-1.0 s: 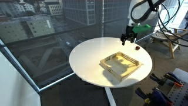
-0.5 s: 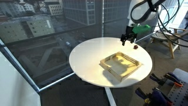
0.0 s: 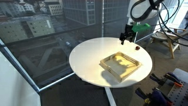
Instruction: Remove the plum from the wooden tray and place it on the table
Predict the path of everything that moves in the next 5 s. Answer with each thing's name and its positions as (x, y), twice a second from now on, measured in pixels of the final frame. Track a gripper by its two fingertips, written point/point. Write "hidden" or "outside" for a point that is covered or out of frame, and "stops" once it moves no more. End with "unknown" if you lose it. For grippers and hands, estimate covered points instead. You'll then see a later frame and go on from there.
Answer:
gripper: (130, 42)/(122, 44) (130, 41)/(122, 43) (131, 39)/(123, 42) (132, 38)/(124, 40) (135, 36)/(126, 38) (137, 34)/(128, 36) (138, 33)/(130, 36) (143, 34)/(135, 37) (147, 35)/(139, 38) stops

